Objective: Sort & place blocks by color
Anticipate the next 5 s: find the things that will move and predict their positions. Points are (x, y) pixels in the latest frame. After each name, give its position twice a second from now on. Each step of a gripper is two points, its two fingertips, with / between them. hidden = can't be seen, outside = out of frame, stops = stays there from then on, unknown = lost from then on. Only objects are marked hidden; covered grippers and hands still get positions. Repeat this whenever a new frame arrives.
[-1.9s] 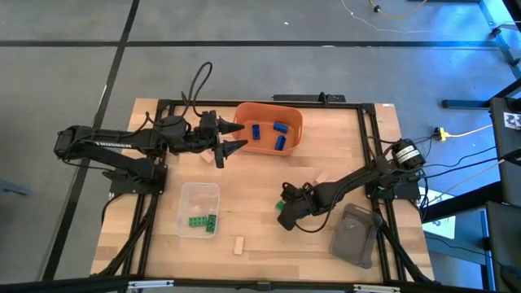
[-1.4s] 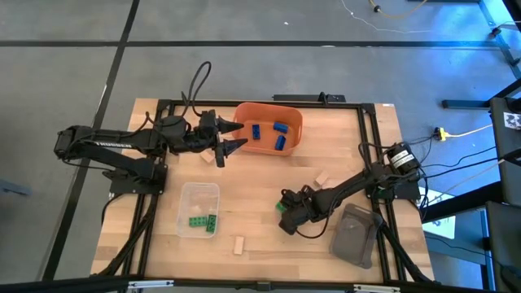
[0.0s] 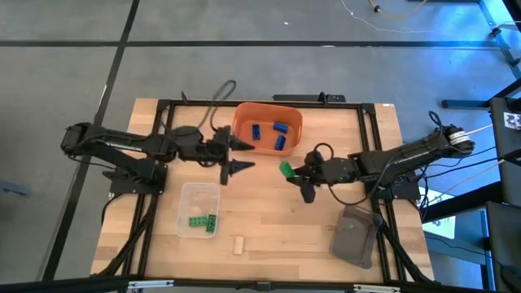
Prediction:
green toy brick: (287, 170) (269, 178) (267, 181) (266, 179) (255, 172) (240, 163) (226, 159) (215, 175) (204, 191) (196, 203) hidden
robot's left gripper: (255, 149)/(255, 163) (267, 168)/(268, 183) (267, 174)/(266, 189) (266, 175)/(266, 186) (265, 177)/(265, 184) (240, 156)/(241, 163) (227, 153)/(227, 159) (227, 154)/(227, 160) (210, 177)/(210, 183) (198, 197)/(198, 205) (197, 191)/(197, 204)
robot's right gripper: (287, 180)/(290, 174) (271, 187)/(273, 179) (269, 188)/(271, 181) (269, 188)/(270, 181) (269, 189)/(270, 181) (302, 193)/(309, 174) (290, 196)/(294, 182) (286, 184)/(288, 168) stops

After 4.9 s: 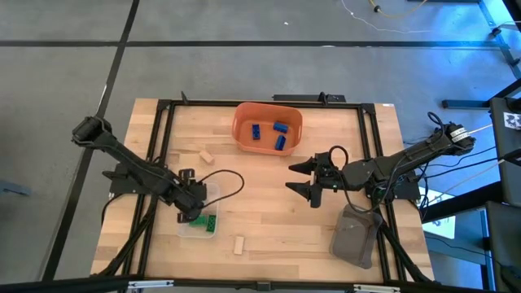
wooden block: hidden hidden hidden hidden hidden hidden hidden (311, 167) (292, 164) (294, 168) (324, 203)
robot's left gripper: (196, 192)/(196, 204) (215, 180)/(215, 195) (232, 150)/(232, 163) (232, 149)/(232, 162) (232, 150)/(232, 162) (232, 152)/(232, 165) (232, 153)/(232, 167) (232, 153)/(232, 166) (232, 151)/(232, 163) stops
robot's right gripper: (286, 185)/(289, 169) (286, 182)/(289, 168) (286, 176)/(288, 162) (303, 171)/(318, 168) (318, 174)/(336, 180) (316, 179)/(329, 184) (323, 177)/(330, 177) (309, 175)/(312, 171) (293, 171)/(294, 166) (294, 175)/(295, 170) (322, 209)/(323, 204)

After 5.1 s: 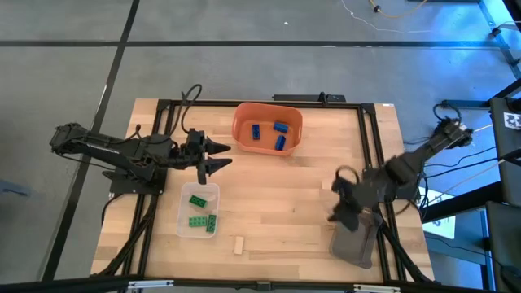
wooden block: (332, 212) hidden hidden (349, 230) stops
robot's left gripper: (231, 148)/(233, 160) (231, 148)/(233, 160) (231, 148)/(233, 160) (231, 148)/(233, 160) (231, 148)/(233, 160) (231, 148)/(232, 160) (231, 146)/(233, 159) (212, 140)/(213, 155) (209, 152)/(202, 163) (210, 151)/(204, 162) (207, 150)/(204, 155)
robot's right gripper: (329, 220)/(330, 215) (356, 238)/(361, 235) (352, 233)/(360, 229) (362, 249)/(369, 240) (312, 200)/(314, 191) (293, 161)/(295, 145) (293, 160)/(295, 145) (293, 160)/(295, 146) (293, 157)/(296, 144) stops

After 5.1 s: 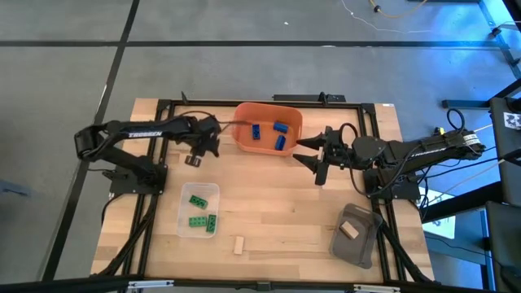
wooden block: hidden (221, 125) (225, 131) (229, 138) (265, 158) (275, 163) (284, 160) (303, 154) (311, 155) (321, 197) (337, 252)
robot's left gripper: (207, 146)/(205, 151) (222, 124)/(224, 130) (230, 137)/(231, 143) (231, 137)/(233, 144) (269, 161)/(270, 168) (277, 166)/(277, 172) (274, 163)/(274, 174) (230, 133)/(232, 147) (221, 131)/(224, 145) stops
robot's right gripper: (293, 155)/(297, 142) (293, 155)/(297, 141) (293, 157)/(296, 143) (292, 157)/(295, 144) (269, 169)/(270, 156) (269, 168)/(269, 157) (272, 167)/(272, 160) (303, 156)/(302, 149) (305, 155)/(304, 148) (309, 196)/(306, 190) (345, 266)/(345, 262)

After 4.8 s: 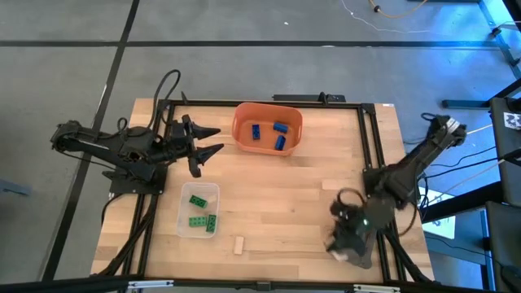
wooden block: (337, 252) hidden hidden hidden hidden hidden (348, 253) stops
robot's left gripper: (221, 130)/(224, 144) (221, 130)/(224, 144) (220, 129)/(224, 143) (220, 129)/(224, 142) (220, 129)/(224, 142) (220, 128)/(224, 142) (221, 129)/(223, 142) (222, 132)/(223, 145) (245, 183)/(242, 197) (253, 230)/(241, 238) (248, 237)/(235, 241)
robot's right gripper: (327, 250)/(325, 245) (347, 260)/(350, 255) (342, 250)/(347, 246) (344, 250)/(351, 246) (350, 252)/(359, 242) (330, 221)/(332, 213) (294, 176)/(293, 165) (294, 167)/(292, 152) (294, 167)/(291, 152) (292, 163)/(292, 149) (291, 157)/(293, 143)

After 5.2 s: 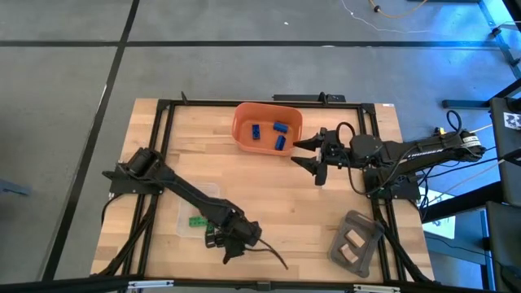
clear plastic bin: (199, 210) (199, 214) (195, 221) stops
green toy brick: (198, 221) (198, 223) (196, 230) (199, 234) stops
green toy brick: (211, 223) (211, 226) (210, 230) (212, 232) stops
robot's left gripper: (243, 242)/(230, 245) (245, 243)/(232, 245) (247, 245)/(236, 247) (244, 244)/(241, 245) (248, 238)/(244, 239) (254, 231)/(246, 235) (255, 232)/(246, 234) (254, 234)/(245, 235) (255, 234)/(247, 235) (254, 236)/(245, 238) (251, 243)/(242, 244)

